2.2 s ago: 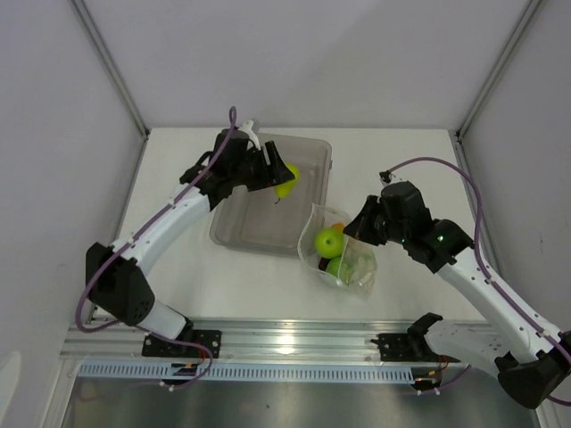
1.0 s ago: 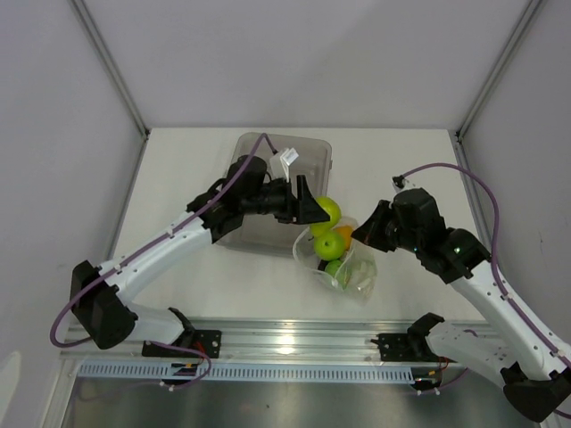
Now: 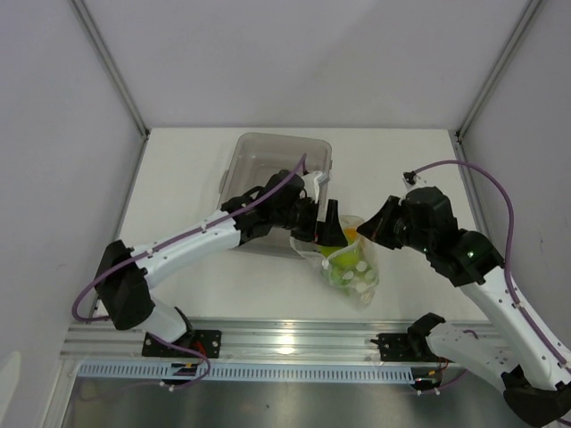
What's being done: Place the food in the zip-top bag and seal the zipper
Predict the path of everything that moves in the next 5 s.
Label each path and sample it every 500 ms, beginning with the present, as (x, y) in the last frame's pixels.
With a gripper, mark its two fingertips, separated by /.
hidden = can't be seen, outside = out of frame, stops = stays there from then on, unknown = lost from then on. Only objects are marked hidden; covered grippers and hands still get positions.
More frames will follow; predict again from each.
yellow-green pear: (344, 252) (353, 252) (356, 252) (358, 251) (358, 254) (359, 256) (358, 249) (351, 240) (356, 256) (358, 260) (347, 258)
clear zip-top bag: (343, 257) (344, 259) (346, 258) (348, 258) (348, 257) (347, 256) (347, 248) (340, 238) (344, 250) (345, 255) (334, 256)
green apple: (332, 249) (332, 246) (332, 248) (333, 249) (334, 250) (336, 251) (335, 241) (327, 229) (332, 247) (335, 250) (327, 251)
round green fruit: (343, 273) (344, 273) (345, 274) (345, 275) (345, 277) (344, 279) (342, 272) (334, 262) (337, 278) (340, 281) (329, 281)
small orange food piece: (349, 235) (351, 237) (353, 238) (354, 238) (352, 238) (349, 239) (349, 231) (341, 220) (347, 235) (352, 241) (344, 239)
dark purple eggplant: hidden (329, 264) (330, 264) (331, 265) (328, 267) (325, 270) (322, 261) (313, 248) (319, 265) (322, 266) (309, 264)
pale green leafy vegetable: (361, 284) (364, 282) (365, 282) (367, 283) (364, 283) (361, 283) (344, 276) (314, 267) (328, 281) (328, 286) (310, 282)
robot's left gripper: (322, 237)/(346, 243) (291, 203)/(319, 214) (285, 223)/(311, 234) (300, 243)/(314, 248) (333, 236)/(333, 236) (338, 241)/(338, 241) (339, 231)/(339, 231) (338, 216)/(338, 216) (336, 228)/(336, 228) (337, 229)/(337, 229) (336, 244)/(336, 244)
robot's right gripper: (359, 228)/(359, 228) (368, 235)/(368, 235) (370, 240)/(370, 240) (370, 240)/(370, 240) (371, 240)/(371, 240) (369, 244)/(369, 244) (371, 242)/(371, 242) (371, 232)/(371, 232) (367, 241)/(367, 241) (369, 242)/(369, 242) (362, 254)/(362, 254)

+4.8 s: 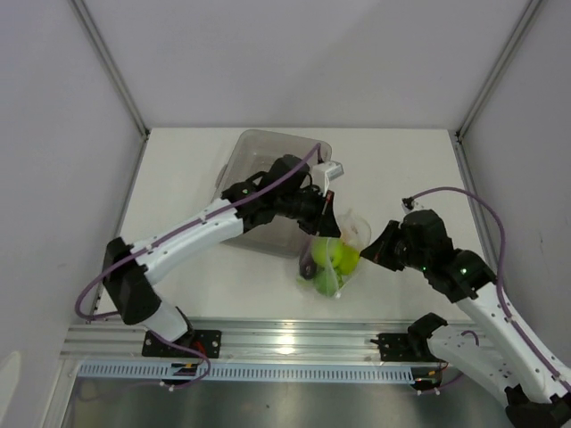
yellow-green pear: (347, 259) (346, 258) (347, 256) (359, 254) (365, 254) (367, 256) (368, 255) (368, 254) (368, 253) (375, 260) (381, 264)
clear zip-top bag: (334, 256) (335, 257) (338, 259) (349, 262) (355, 262) (355, 260) (356, 260) (355, 260) (356, 260) (362, 265) (366, 266)
green apple: (327, 251) (327, 252) (328, 253) (338, 255) (342, 256) (343, 255) (343, 255) (343, 254) (343, 253) (356, 251) (365, 247)
round green fruit: (327, 281) (333, 283) (340, 284) (354, 283) (359, 283) (359, 284) (359, 284) (359, 283) (360, 283) (363, 278) (364, 272)
dark purple eggplant: (308, 263) (311, 266) (317, 269) (330, 274) (335, 275) (335, 275) (335, 275) (335, 274) (336, 274) (343, 269) (348, 266)
pale green leafy vegetable: (308, 281) (314, 285) (321, 289) (337, 297) (343, 300) (343, 300) (343, 300) (343, 299) (345, 299) (348, 297) (348, 293)
robot's left gripper: (340, 233)/(340, 233) (339, 241)/(339, 241) (349, 245)/(349, 245) (353, 243)/(353, 243) (355, 241)/(355, 241) (356, 241)/(356, 241) (357, 241)/(357, 241) (360, 240)/(360, 240) (361, 241)/(361, 241) (345, 229)/(366, 234) (331, 222)/(345, 239)
robot's right gripper: (362, 252)/(362, 252) (363, 246)/(363, 246) (353, 246)/(353, 246) (346, 253)/(358, 257) (352, 255)/(374, 260) (383, 278)/(395, 281) (379, 285)/(389, 286) (371, 288)/(383, 288) (374, 289)/(374, 289) (384, 261)/(385, 261) (376, 261)/(377, 261)

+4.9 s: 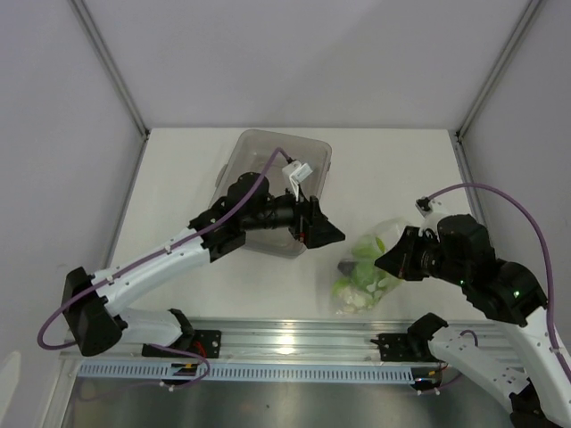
yellow-green pear: (382, 266) (380, 260) (378, 254) (379, 256) (380, 258) (379, 261) (377, 265) (377, 268) (376, 274) (382, 287) (392, 301)
clear zip-top bag: (368, 268) (363, 261) (358, 253) (359, 254) (359, 255) (358, 256) (357, 258) (354, 261) (355, 271) (365, 281) (375, 299)
green apple: (367, 249) (360, 242) (354, 236) (357, 236) (358, 237) (359, 239) (361, 240) (362, 246) (359, 255) (365, 263) (380, 277)
round green fruit: (365, 275) (360, 266) (356, 259) (358, 259) (358, 260) (357, 263) (351, 266) (348, 270) (348, 282) (356, 295) (368, 313)
dark purple eggplant: (348, 266) hidden hidden hidden hidden hidden hidden hidden hidden (344, 273) (355, 280)
pale green leafy vegetable: (350, 295) (343, 288) (337, 282) (340, 282) (339, 280) (337, 279) (332, 280) (329, 282) (329, 290) (331, 294) (339, 298)
robot's left gripper: (329, 220)/(344, 235) (336, 231)/(347, 248) (334, 235)/(353, 261) (340, 229)/(361, 259) (357, 233)/(364, 244) (359, 238)/(359, 238) (351, 250)/(351, 250) (344, 252)/(344, 252) (340, 263)/(340, 263) (334, 262)/(335, 262) (342, 265)/(343, 266)
robot's right gripper: (378, 261)/(378, 261) (365, 254)/(366, 254) (358, 237)/(359, 238) (358, 238)/(359, 238) (359, 237)/(360, 238) (355, 234)/(368, 243) (366, 242)/(392, 253) (363, 231)/(393, 234) (356, 235)/(378, 228) (384, 239)/(409, 246) (376, 277)/(401, 294)

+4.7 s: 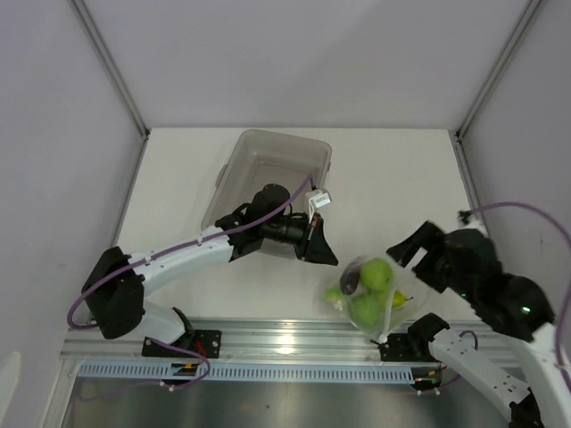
clear zip-top bag: (372, 296) (378, 301) (384, 305) (384, 305) (384, 305) (384, 305) (384, 305) (384, 305) (384, 305) (384, 305) (382, 299)
green apple: (376, 275) (383, 280) (390, 284) (391, 284) (391, 284) (391, 284) (391, 284) (391, 284) (391, 284) (390, 284) (387, 279)
round green fruit: (366, 310) (371, 316) (375, 321) (375, 321) (375, 321) (375, 321) (375, 321) (375, 321) (375, 321) hidden hidden
dark purple eggplant: (351, 278) (359, 281) (365, 284) hidden (365, 280) (365, 280) (365, 280) (365, 280) (365, 280) (365, 280) (362, 277)
pale green leafy vegetable: (336, 297) (341, 299) (344, 301) (346, 303) hidden hidden hidden hidden hidden (345, 300) hidden
robot's left gripper: (337, 261)/(338, 262) (345, 270)/(348, 275) (373, 271)/(378, 282) (393, 284)/(404, 300) (406, 298)/(417, 315) (407, 307)/(417, 323) (407, 310)/(417, 327) (407, 304)/(419, 322) (410, 305)/(421, 323) (406, 307)/(417, 326) (402, 305)/(402, 305)
robot's right gripper: (389, 249)/(413, 265) (377, 253)/(399, 272) (423, 199)/(437, 225) (456, 201)/(463, 229) (462, 206)/(468, 234) (467, 210)/(471, 237) (461, 212)/(466, 238) (461, 212)/(466, 238) (460, 212)/(465, 238) (460, 212)/(465, 238) (452, 215)/(459, 241)

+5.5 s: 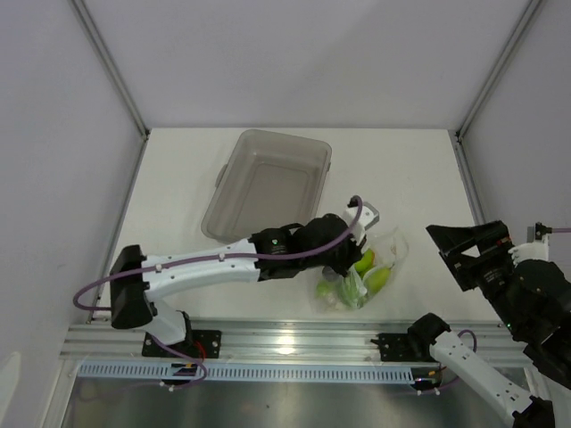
yellow-green pear: (376, 280) (369, 277) (363, 271) (356, 263) (349, 254) (344, 243) (343, 254) hidden hidden (346, 251) (353, 245)
clear zip-top bag: (360, 272) (353, 268) (350, 258) (343, 257) (335, 260) (334, 256) (333, 251) (332, 250) (332, 250) (332, 250) (339, 256)
green apple: (360, 259) (355, 254) (350, 246) (339, 245) (326, 246) (319, 244) (327, 240) (329, 239) (328, 238) (328, 240) (329, 248)
round green fruit: (352, 290) (344, 285) (338, 272) (334, 272) (334, 276) (333, 275) (330, 269) hidden hidden (328, 271) (343, 274)
small orange food piece: hidden (368, 259) (366, 254) hidden hidden hidden (342, 235) (342, 235) (342, 235) (344, 239) hidden
dark purple eggplant: (332, 270) hidden hidden hidden (314, 271) (314, 270) (310, 261) (309, 259) (308, 259) (310, 260) (322, 271)
pale green leafy vegetable: (328, 293) (324, 286) (322, 284) (324, 286) (330, 292) (329, 293) (316, 286) (312, 284) (312, 284) (312, 285) (334, 297)
robot's left gripper: (362, 258)/(362, 258) (348, 246)/(348, 246) (337, 229)/(337, 229) (329, 234)/(329, 234) (320, 256)/(320, 256) (319, 255)/(319, 255) (318, 235)/(318, 235) (317, 235)/(317, 235) (318, 236)/(318, 236) (323, 242)/(323, 242) (327, 249)/(332, 250)
robot's right gripper: (429, 225)/(442, 248) (368, 243)/(391, 255) (364, 258)/(388, 269) (351, 270)/(377, 282) (340, 249)/(366, 261) (340, 222)/(368, 228) (335, 268)/(358, 261) (316, 289)/(342, 280) (312, 269)/(334, 265) (320, 273)/(321, 273) (342, 256)/(345, 256)

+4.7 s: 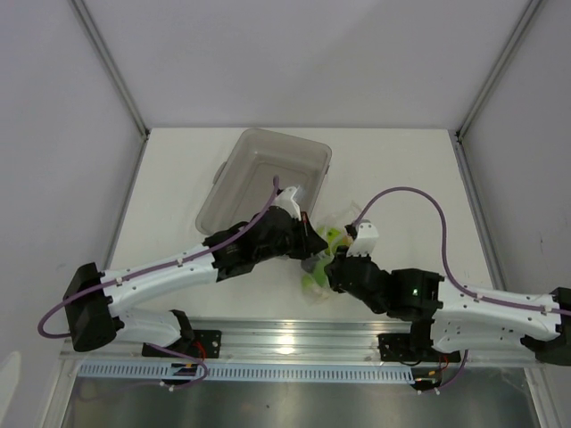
yellow-green pear: (346, 251) (355, 245) (356, 246) (357, 248) (358, 249) (358, 249) (357, 249) (353, 249) (336, 233) (333, 228) (333, 227)
clear zip-top bag: (332, 251) (340, 257) (339, 259) (340, 259) (342, 260) (341, 260) (339, 260) (335, 260) (325, 240) stops
green apple: (328, 241) (330, 248) (329, 248) (330, 249) (332, 249) (331, 249) (329, 250) (325, 252) (311, 238) stops
round green fruit: (328, 271) (347, 274) (347, 276) (348, 278) (349, 278) (349, 278) (348, 278) (346, 279) (337, 262) stops
dark purple eggplant: (311, 261) (324, 272) (324, 271) (325, 271) (326, 271) (325, 271) (324, 272) (323, 273) (315, 261) stops
pale green leafy vegetable: (312, 286) (337, 298) (335, 297) (335, 298) (335, 298) (334, 299) (334, 299) (335, 301) (328, 279) stops
robot's left gripper: (326, 244)/(326, 244) (319, 251)/(336, 255) (296, 215)/(323, 222) (318, 199)/(346, 207) (316, 206)/(337, 216) (332, 207)/(351, 216) (332, 217)/(343, 222) (333, 221)/(333, 221) (308, 206)/(308, 206) (306, 212)/(306, 212) (307, 212)/(307, 212)
robot's right gripper: (327, 266)/(329, 266) (350, 254)/(352, 254) (349, 265)/(352, 265) (350, 265)/(353, 264) (352, 266)/(355, 265) (351, 267)/(353, 266) (350, 266)/(353, 266) (352, 267)/(356, 267) (353, 271)/(368, 269) (345, 271)/(361, 268) (346, 261)/(363, 258)

